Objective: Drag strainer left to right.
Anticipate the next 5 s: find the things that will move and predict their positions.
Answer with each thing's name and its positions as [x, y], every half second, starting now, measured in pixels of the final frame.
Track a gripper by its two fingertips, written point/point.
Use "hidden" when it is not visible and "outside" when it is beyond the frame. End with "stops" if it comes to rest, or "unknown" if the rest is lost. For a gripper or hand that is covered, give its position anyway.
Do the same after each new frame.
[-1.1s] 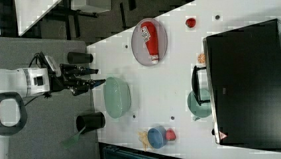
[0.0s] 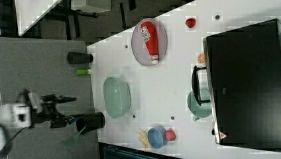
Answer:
green oval strainer: [117, 97] [117, 97] [117, 97] [118, 98] [119, 98] [123, 95] [131, 95] [139, 94] [148, 94] [160, 92] [167, 93]
black robot gripper: [76, 99]/[79, 118] [91, 99]/[95, 115] [104, 98]/[108, 113] [111, 95]/[115, 110] [118, 93]/[121, 108] [124, 90]/[127, 105] [133, 88]/[135, 104] [143, 88]/[144, 104] [152, 87]/[152, 103] [167, 84]/[167, 102] [175, 84]/[177, 103]

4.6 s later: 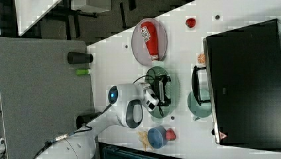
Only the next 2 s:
green oval strainer: [162, 92] [168, 94] [171, 94] stops
black robot gripper: [169, 83]/[169, 101] [176, 85]/[178, 103] [163, 88]/[168, 108] [121, 95]/[130, 116] [78, 103]/[92, 125]

